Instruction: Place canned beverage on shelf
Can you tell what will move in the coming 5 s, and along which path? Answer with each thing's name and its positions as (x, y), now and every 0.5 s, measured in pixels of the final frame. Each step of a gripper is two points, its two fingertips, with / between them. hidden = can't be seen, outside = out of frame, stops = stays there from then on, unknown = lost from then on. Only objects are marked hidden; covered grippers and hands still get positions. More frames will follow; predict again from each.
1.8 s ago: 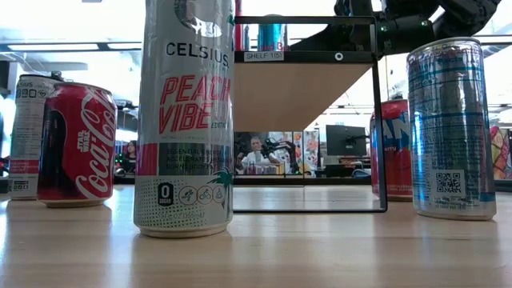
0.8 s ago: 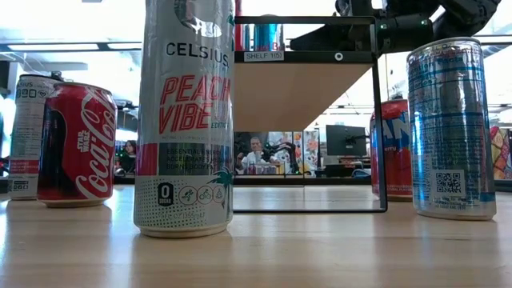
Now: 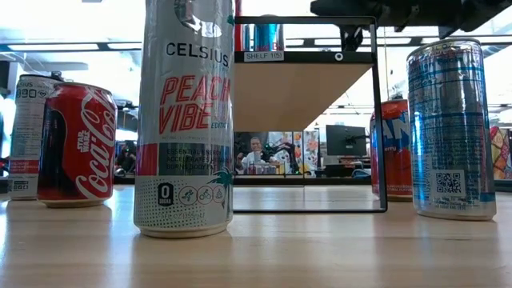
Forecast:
robot's right gripper: (310, 9)/(310, 9) (318, 28)/(318, 28) (361, 43)/(361, 43) (418, 54)/(418, 54) (446, 46)/(446, 46) (429, 66)/(429, 66) (418, 73)/(418, 73) (417, 68)/(401, 73) (421, 68)/(399, 74) (401, 81)/(387, 89) (405, 95)/(390, 104)

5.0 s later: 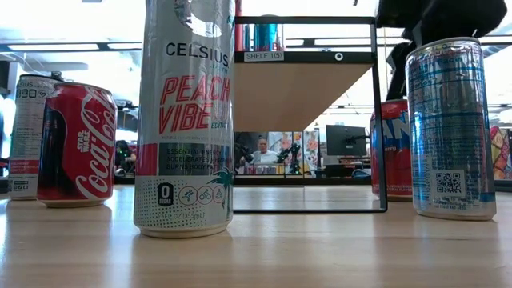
red Fanta can: (397, 150) (396, 150) (395, 150) (385, 102) (363, 72) (339, 59) (317, 68) (307, 73) hidden hidden hidden
robot's left gripper: outside outside outside outside outside outside outside (238, 3)/outside (239, 9)/(242, 6) (236, 7)/(239, 2) (231, 6)/outside
robot's right gripper: (405, 95)/(390, 104) (401, 121)/(384, 124) (399, 129)/(385, 130) (388, 88)/(376, 93) (357, 44)/(351, 51) (336, 48)/(334, 54) (309, 59)/(307, 63) (295, 65)/(294, 73) (287, 71)/(286, 78) (280, 71)/(280, 76) (279, 70)/(278, 75)

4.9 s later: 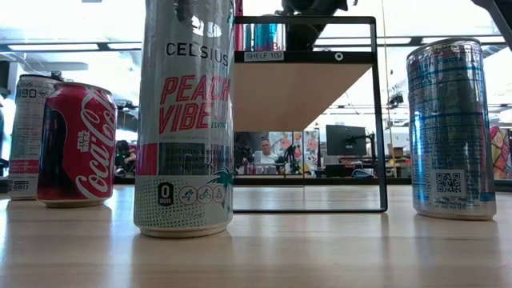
robot's right gripper: (280, 70)/(278, 75) (279, 70)/(279, 75) (283, 73)/(282, 78) (284, 75)/(284, 80) (285, 78)/(285, 83) (285, 78)/(285, 83) (283, 80)/(283, 85) (280, 79)/(281, 85) (280, 78)/(279, 84) (276, 76)/(278, 82) (273, 64)/(275, 70)

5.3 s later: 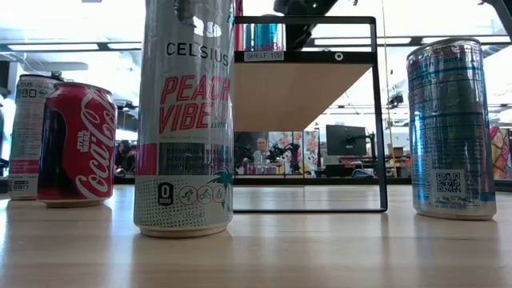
robot's right gripper: (275, 52)/(274, 60) (286, 46)/(285, 47) (299, 67)/(299, 67) (300, 87)/(300, 87) (295, 100)/(295, 100) (293, 101)/(293, 101) (291, 104)/(291, 104) (294, 102)/(294, 102) (289, 96)/(289, 96) (287, 101)/(287, 101) (288, 97)/(288, 97)

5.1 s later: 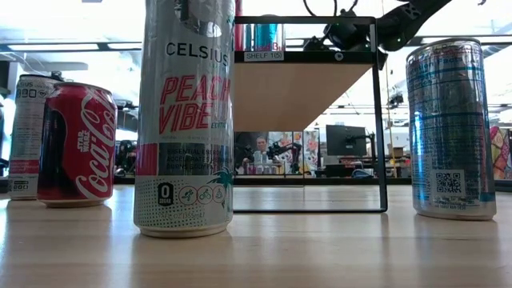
robot's left gripper: (235, 6)/outside (237, 9)/outside (237, 8)/outside (237, 8)/outside (237, 8)/outside (238, 7)/outside outside outside outside outside outside
robot's right gripper: (287, 96)/(287, 96) (284, 95)/(284, 95) (284, 91)/(284, 91) (281, 86)/(281, 86) (281, 89)/(281, 89) (290, 71)/(290, 71) (301, 40)/(301, 40) (318, 16)/(318, 16) (342, 13)/(342, 14) outside (447, 16)/(446, 17)

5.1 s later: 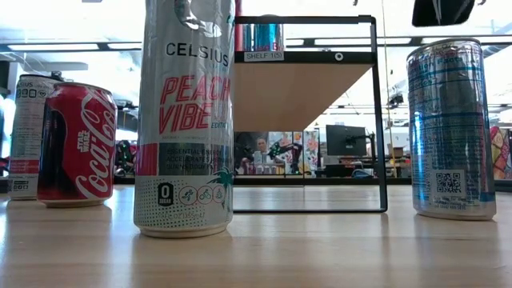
silver and blue can with QR code: (450, 129) (450, 129) (450, 129) (450, 129) (450, 129) (452, 123) (454, 114) (456, 105) (425, 52) (393, 0) hidden
robot's right gripper: (452, 20)/(452, 21) (481, 16)/(480, 17) (469, 25)/(468, 26) (468, 10)/(452, 42) (427, 18)/(428, 57) (454, 61)/(449, 91) (442, 77)/(440, 98) (446, 66)/(444, 85) outside outside outside

